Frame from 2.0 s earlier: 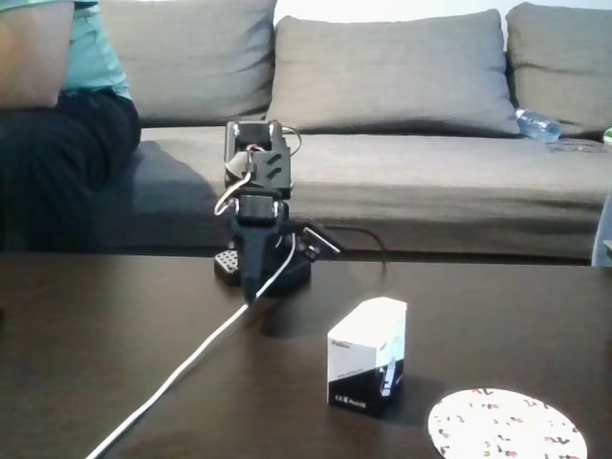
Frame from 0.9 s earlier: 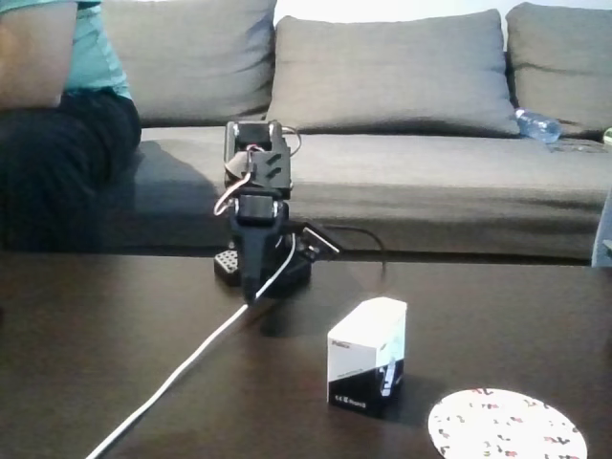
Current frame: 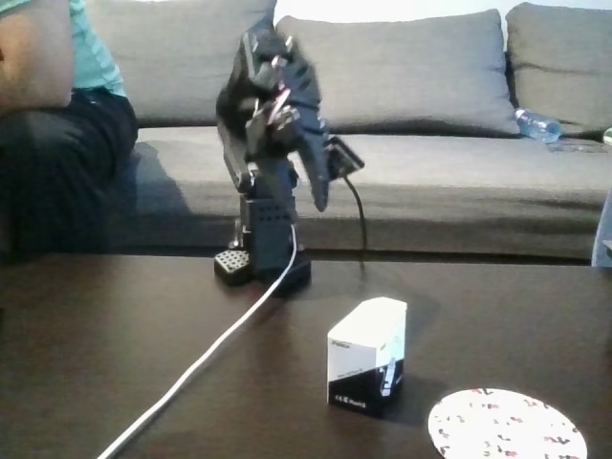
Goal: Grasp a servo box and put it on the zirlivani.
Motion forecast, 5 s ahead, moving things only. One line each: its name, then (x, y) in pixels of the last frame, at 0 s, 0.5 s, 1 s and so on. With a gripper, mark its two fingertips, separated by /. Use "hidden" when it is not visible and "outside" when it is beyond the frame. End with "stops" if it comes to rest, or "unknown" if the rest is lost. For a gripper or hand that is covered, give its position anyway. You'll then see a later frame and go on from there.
white and black servo box: (367, 356) (367, 356) (367, 356) (367, 356) (367, 356) (367, 356) (367, 356) (367, 356) (367, 356) (351, 355) (350, 353)
gripper: (293, 224)/(315, 214) (300, 201)/(355, 197) (272, 246)/(351, 258) (302, 267)/(387, 280) (331, 285)/(419, 298) (343, 306)/(435, 325) (339, 315)/(428, 336) (330, 331)/(414, 359) (331, 338)/(416, 366) (334, 342)/(381, 358) (336, 342)/(372, 354)

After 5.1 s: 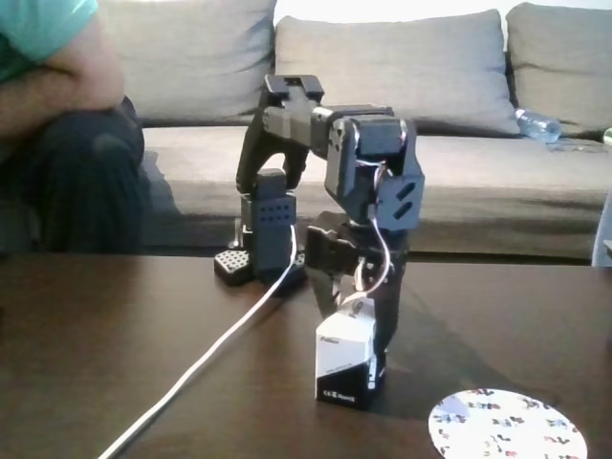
white and black servo box: (350, 353) (365, 316) (400, 276) (438, 293) (447, 322) (456, 352) (465, 368) (475, 376) (478, 382) stops
gripper: (337, 341)/(373, 354) (350, 332)/(388, 342) (386, 252)/(426, 251) (424, 296)/(466, 296) (445, 332)/(489, 333) (451, 340)/(497, 341) (448, 362)/(493, 366) (453, 349)/(523, 352) (453, 347)/(541, 351) (458, 295)/(547, 288) (347, 220)/(355, 219)

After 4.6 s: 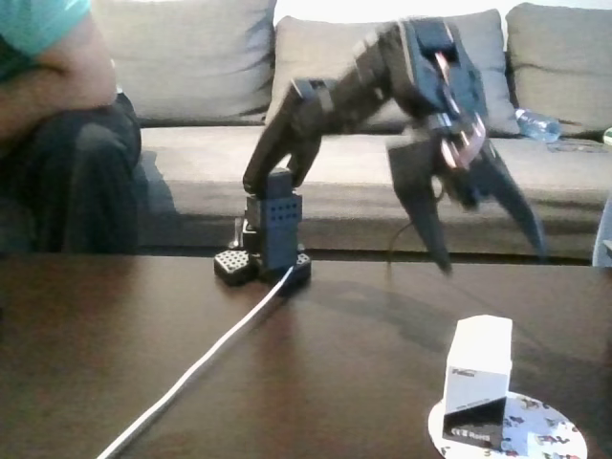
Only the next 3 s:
gripper: (452, 275)/(539, 267) (320, 224)/(322, 223) (279, 265)/(279, 265) (243, 287)/(243, 287) stops

